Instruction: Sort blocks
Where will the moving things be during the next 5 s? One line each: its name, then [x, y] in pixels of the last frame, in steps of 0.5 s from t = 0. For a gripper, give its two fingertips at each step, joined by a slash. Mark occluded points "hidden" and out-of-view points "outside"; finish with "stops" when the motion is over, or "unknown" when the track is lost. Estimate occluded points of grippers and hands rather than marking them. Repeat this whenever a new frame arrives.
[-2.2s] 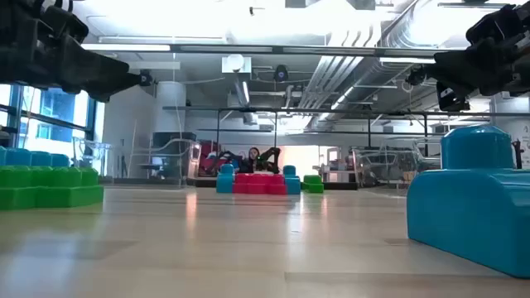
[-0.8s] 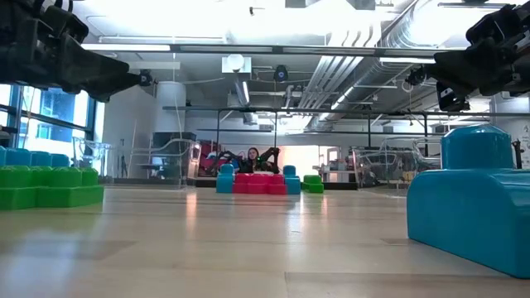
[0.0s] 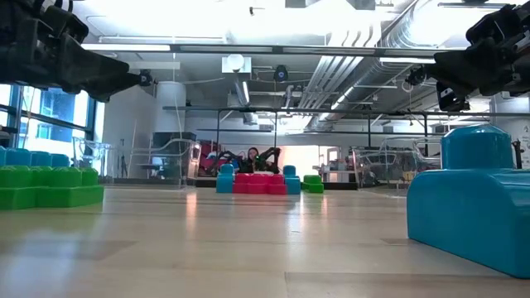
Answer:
robot's right gripper: [425, 73]/[425, 73] [425, 73]/[425, 73] [422, 66]/[422, 66] outside outside/[432, 12] [493, 149]/[452, 162] [492, 210]/[445, 203] [456, 212]/[451, 211] [517, 72]/[516, 72] outside outside

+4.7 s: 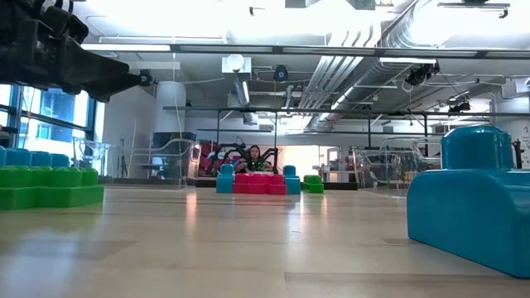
blue sloped block: [490, 204] [490, 204] [490, 204] [490, 204] [490, 204] [490, 204] [490, 204] [465, 203] [455, 203] stops
robot's left gripper: [142, 82]/[130, 72] [141, 47]/[127, 23] outside outside outside [171, 34]/[166, 2] [179, 68]/[181, 44] [179, 70]/[183, 46] [179, 70]/[184, 47] [181, 69]/[185, 45] [182, 70]/[188, 47]
robot's right gripper: outside outside outside outside outside outside outside outside [459, 118]/[459, 118] [440, 165]/[457, 164] [434, 208]/[461, 209]

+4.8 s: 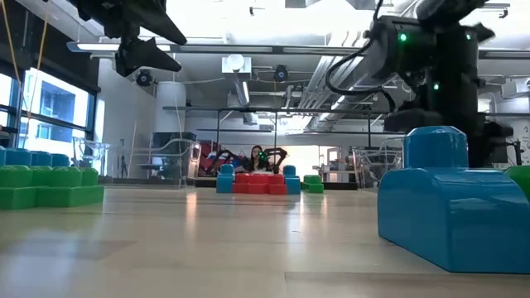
robot's left gripper: [181, 69]/[186, 45] [182, 71]/[190, 50] [182, 73]/[190, 53] [182, 73]/[190, 53] [182, 72]/[190, 52] [211, 62]/[221, 43] [241, 130]/[250, 129] [243, 169]/[249, 170] [242, 167]/[242, 167] [243, 164]/[243, 164] [242, 178]/[242, 178]
robot's right gripper: [433, 197]/[459, 197] [446, 206]/[448, 206] [463, 71]/[463, 72] outside outside [316, 29]/[327, 58] outside outside outside stops

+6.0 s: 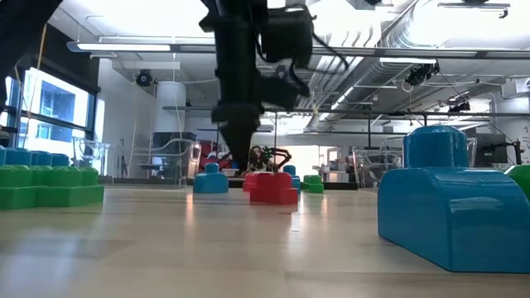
red two-stud block: [274, 190] [274, 190] [274, 185] [273, 174] [272, 162] [273, 50] [280, 18] [287, 14] [288, 7] [364, 11] [440, 15]
robot's left gripper: [244, 167]/[244, 167] [258, 142]/[255, 140] [295, 165]/[283, 170] [288, 198]/[269, 206] [281, 170]/[277, 170] [280, 26]/[279, 19] [295, 30]/[294, 24] [292, 20]/[292, 14] [297, 12]/[297, 5] [288, 28]/[286, 14] [221, 66]/[216, 53]
robot's right gripper: outside outside outside outside outside outside outside/[301, 13] outside/[301, 14] [299, 8]/[299, 13] [300, 12]/[300, 12] [366, 30]/[366, 30]

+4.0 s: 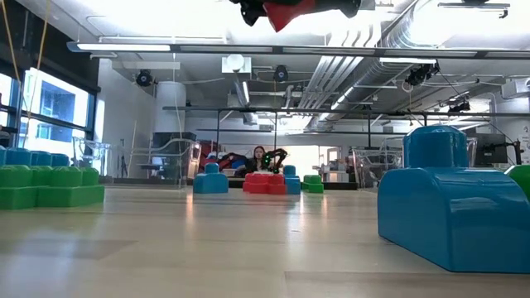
red two-stud block: [288, 7] [364, 11] [440, 15] hidden hidden hidden hidden hidden hidden hidden hidden
red two-stud block: [258, 184] [258, 184] [258, 184] [258, 184] [258, 184] [257, 184] [256, 184] [256, 184] [253, 186] [248, 190] [239, 190]
robot's left gripper: [297, 12]/[297, 5] [288, 28]/[286, 14] [221, 66]/[216, 53] [220, 50]/[219, 27] [248, 55]/[252, 40] [266, 120]/[273, 117] [256, 167]/[256, 167] [260, 170]/[260, 170] [258, 180]/[258, 180] [259, 165]/[259, 165] [208, 116]/[208, 115]
robot's right gripper: [299, 8]/[299, 13] [300, 12]/[300, 12] [366, 30]/[366, 30] outside outside outside outside outside outside outside outside

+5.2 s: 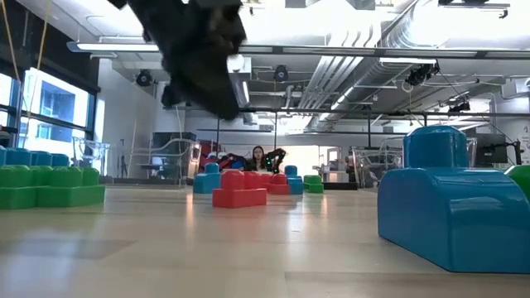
red two-stud block: [239, 190] [239, 190] [231, 184] [253, 57] [268, 0] [270, 0] [271, 0] [424, 4] hidden hidden hidden
robot's left gripper: [232, 122]/[236, 118] [236, 175]/[256, 167] [223, 209]/[241, 208] [278, 53]/[279, 46] outside outside outside [222, 8]/outside [232, 1]/outside [249, 14]/outside [256, 113]/[264, 108]
robot's right gripper: outside/[443, 5] outside/[442, 15] outside/[443, 15] outside outside outside outside [354, 5]/[354, 5] outside outside outside

